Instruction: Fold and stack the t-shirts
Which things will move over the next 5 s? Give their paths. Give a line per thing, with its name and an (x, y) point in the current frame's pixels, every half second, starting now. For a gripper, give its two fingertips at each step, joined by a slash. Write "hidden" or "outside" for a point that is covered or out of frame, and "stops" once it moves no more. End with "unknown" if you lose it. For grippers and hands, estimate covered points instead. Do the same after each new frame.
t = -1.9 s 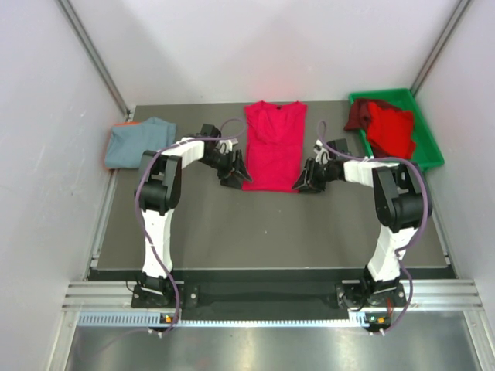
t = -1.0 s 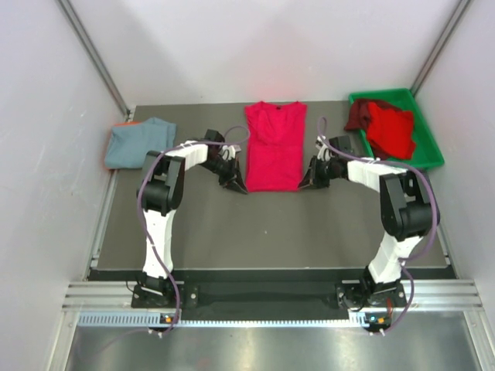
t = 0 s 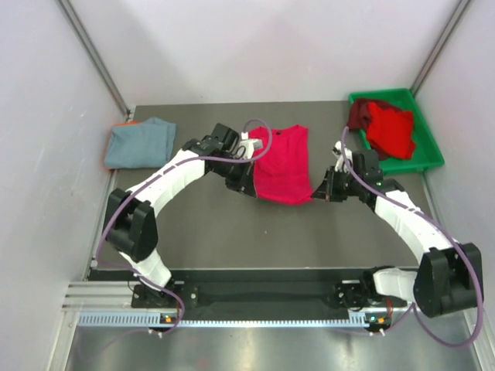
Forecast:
pink t-shirt: (282, 164) (280, 161) (279, 158) (278, 153) stops
robot's left gripper: (257, 197)/(257, 197) (254, 180)/(254, 180) (252, 151)/(252, 151) (252, 141)/(252, 141) (238, 124)/(254, 125) (246, 131)/(260, 129) (266, 153)/(278, 151) (264, 159)/(276, 156) (262, 159)/(275, 157) (236, 147)/(252, 142) (241, 150)/(252, 145)
robot's right gripper: (313, 196)/(313, 196) (310, 173)/(310, 173) (303, 147)/(303, 147) (295, 130)/(295, 130) (294, 124)/(308, 126) (291, 120)/(305, 122) (284, 131)/(296, 135) (273, 143)/(284, 147) (272, 126)/(283, 130) (278, 121)/(289, 126) (277, 126)/(289, 131)

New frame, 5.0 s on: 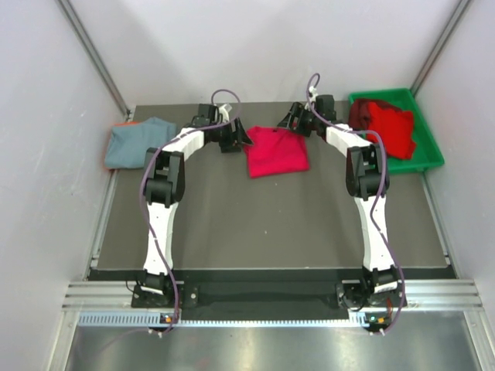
pink t-shirt: (276, 151) (278, 151) (262, 150) (228, 148) (205, 148) (186, 143) (169, 139) (157, 130) (153, 131) (152, 134) (146, 131)
robot's left gripper: (242, 150)/(253, 145) (254, 145)/(259, 143) (253, 145)/(253, 145) (204, 133)/(204, 133) (185, 133)/(185, 133) (169, 124)/(169, 124) (156, 119)/(156, 119) (142, 109)/(142, 109) (132, 114)/(132, 114) (130, 118)/(130, 118) (120, 116)/(120, 116)
robot's right gripper: (277, 126)/(289, 131) (278, 128)/(290, 132) (277, 128)/(289, 132) (298, 114)/(310, 118) (298, 124)/(311, 128) (299, 123)/(312, 126) (299, 125)/(312, 129) (298, 125)/(312, 129) (298, 127)/(311, 131) stops

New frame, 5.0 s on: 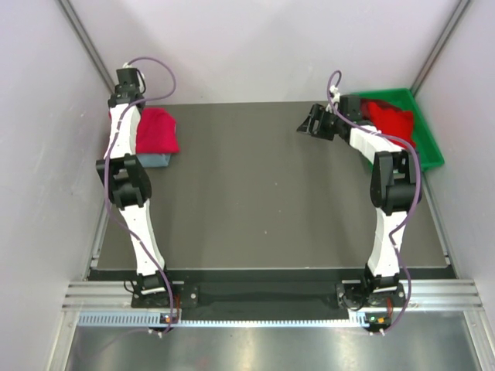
robot's left gripper: (119, 117)/(119, 117) (114, 119)/(114, 119) (116, 124)/(116, 124) (115, 122)/(115, 122) (112, 109)/(130, 117) (177, 102)/(194, 108) (176, 138)/(186, 142) (168, 142)/(180, 147) (162, 140)/(172, 145) (166, 146)/(166, 146) (160, 142)/(160, 142)

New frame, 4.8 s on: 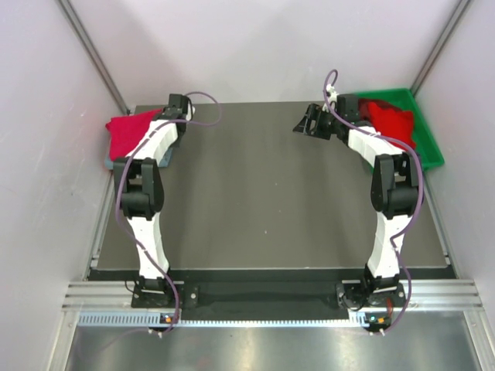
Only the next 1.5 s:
robot's left gripper: (163, 145)/(163, 145) (159, 147)/(159, 147) (163, 105)/(182, 110) (215, 124)/(236, 128)
robot's right gripper: (294, 130)/(307, 133) (291, 131)/(305, 134) (294, 124)/(310, 125) (331, 109)/(358, 108)

